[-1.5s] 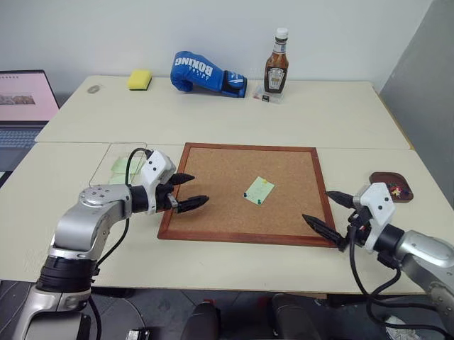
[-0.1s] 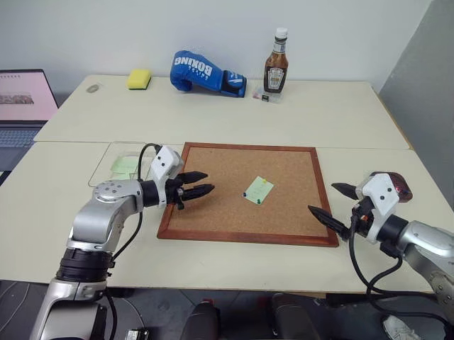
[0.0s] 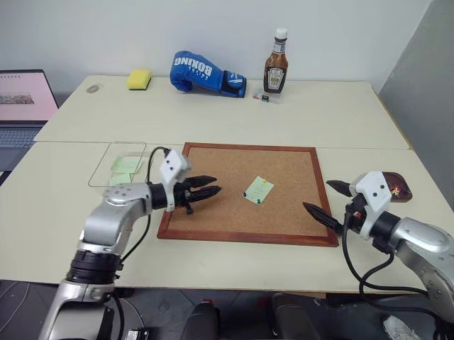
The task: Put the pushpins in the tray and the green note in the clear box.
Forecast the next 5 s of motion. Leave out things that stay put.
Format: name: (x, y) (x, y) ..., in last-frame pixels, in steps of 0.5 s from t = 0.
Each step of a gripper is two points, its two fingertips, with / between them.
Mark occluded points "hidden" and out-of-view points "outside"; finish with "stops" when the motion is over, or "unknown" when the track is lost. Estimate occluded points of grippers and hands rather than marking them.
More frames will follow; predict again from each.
yellow pushpin: (265, 181) (265, 182) (266, 182) (266, 182) (265, 181) (258, 170) (265, 164) hidden hidden hidden hidden
left gripper: (217, 179)/(221, 188) (226, 187)/(228, 193) (234, 195)/(236, 198) (236, 197)/(237, 199) (236, 197)/(236, 199) (234, 195)/(235, 197) stops
right gripper: (303, 203)/(326, 182) (281, 195)/(303, 177) (258, 188)/(279, 172) (253, 183)/(265, 174) (259, 179)/(261, 177) (253, 169)/(255, 166) (285, 163)/(286, 161) (382, 163)/(384, 161) (381, 168)/(383, 167) (380, 174)/(383, 173) (372, 174)/(389, 166)

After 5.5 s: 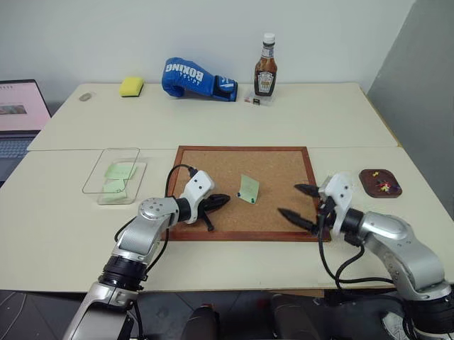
green pushpin: (253, 200) (253, 200) (251, 201) (250, 197) (249, 191) (248, 184) hidden hidden hidden hidden hidden
right gripper: (277, 209)/(294, 186) (245, 212)/(260, 188) (241, 210)/(255, 188) (242, 203)/(252, 187) (243, 193)/(248, 184) (244, 183)/(245, 181) (344, 172)/(346, 170) (396, 170)/(398, 168) (387, 172)/(390, 171) (378, 175)/(381, 173) (356, 172)/(369, 165)

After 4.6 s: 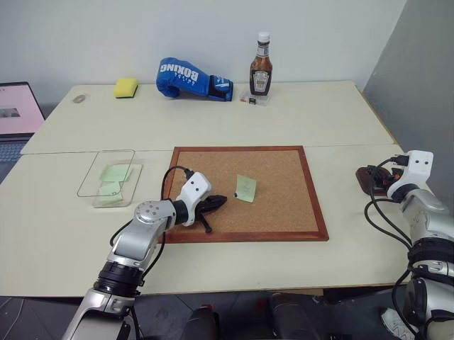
blue pushpin: (236, 194) (236, 194) (236, 194) (236, 194) (234, 194) (233, 195) (232, 195) (232, 195) (236, 187) (246, 167) (248, 163)
green paper note: (245, 188) (245, 188) (245, 188) (245, 188) (245, 187) (245, 186) (244, 187) (243, 187) (248, 182) (261, 171) (262, 170)
left gripper: (227, 197)/(227, 199) (227, 197)/(227, 199) (227, 197)/(227, 199) (226, 197)/(227, 199) (225, 197)/(226, 199) (224, 197)/(224, 199) (223, 198)/(223, 200) (223, 198)/(223, 200) (223, 198)/(224, 200) (227, 196)/(228, 198) (240, 188)/(241, 190)
right gripper: (376, 175)/(383, 171) (351, 171)/(366, 164) (327, 167)/(348, 156) (272, 190)/(290, 171) (235, 206)/(249, 182) (228, 204)/(240, 184) (224, 201)/(231, 187) (227, 194)/(228, 192) (231, 186)/(232, 184) (242, 167)/(243, 165) (243, 162)/(244, 160)

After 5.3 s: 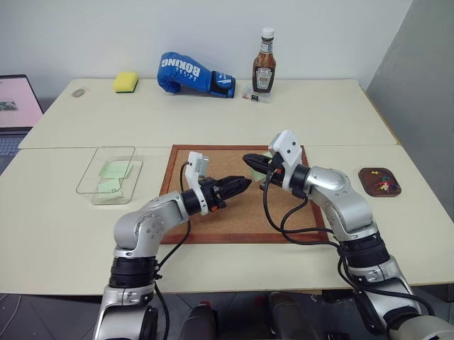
yellow pushpin: (375, 172) (376, 173) (377, 173) (378, 174) hidden (385, 176) (385, 176) (385, 176) hidden hidden hidden
green pushpin: (384, 178) (385, 179) (386, 180) (388, 180) hidden (395, 182) hidden hidden hidden hidden hidden
green paper note: (260, 167) (257, 165) (254, 164) (249, 162) (276, 166) (310, 185) (316, 197) (312, 200) (309, 202) (273, 172) (206, 153)
clear plastic box: (110, 175) (110, 174) (111, 174) (113, 173) (118, 170) (120, 170) (119, 170) stops
left gripper: (250, 179)/(252, 181) (257, 170)/(259, 174) (257, 166)/(259, 169) (250, 163)/(252, 166) (273, 167)/(274, 169) (304, 184)/(305, 186) (310, 196)/(311, 198) (307, 199)/(307, 201) (304, 200)/(304, 202) (268, 172)/(269, 174) (204, 154)/(205, 155)
right gripper: (243, 159)/(243, 157) (240, 158)/(240, 156) (240, 157)/(241, 154) (245, 155)/(246, 153) (314, 150)/(316, 148) (392, 164)/(394, 162) (396, 177)/(398, 175) (391, 180)/(393, 177) (384, 180)/(398, 173) (340, 166)/(365, 157) (290, 160)/(314, 145)

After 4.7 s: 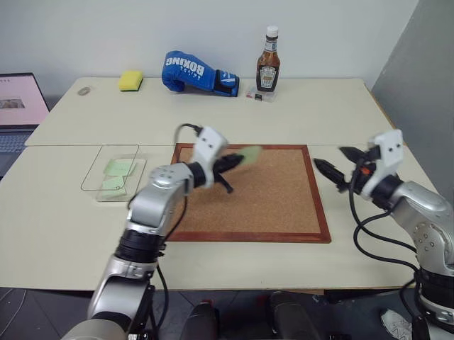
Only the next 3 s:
green paper note: (247, 156) (179, 152) (124, 150) (120, 154) (117, 157) (117, 161) (118, 164)
left gripper: (244, 156)/(245, 158) (177, 152)/(179, 154) (123, 150)/(126, 151) (118, 154)/(124, 154) (109, 156)/(124, 156) (106, 156)/(128, 156) (106, 158)/(132, 157)
right gripper: (314, 159)/(339, 147) (274, 161)/(297, 143) (244, 162)/(264, 140) (248, 160)/(270, 140) (250, 158)/(273, 140) stops

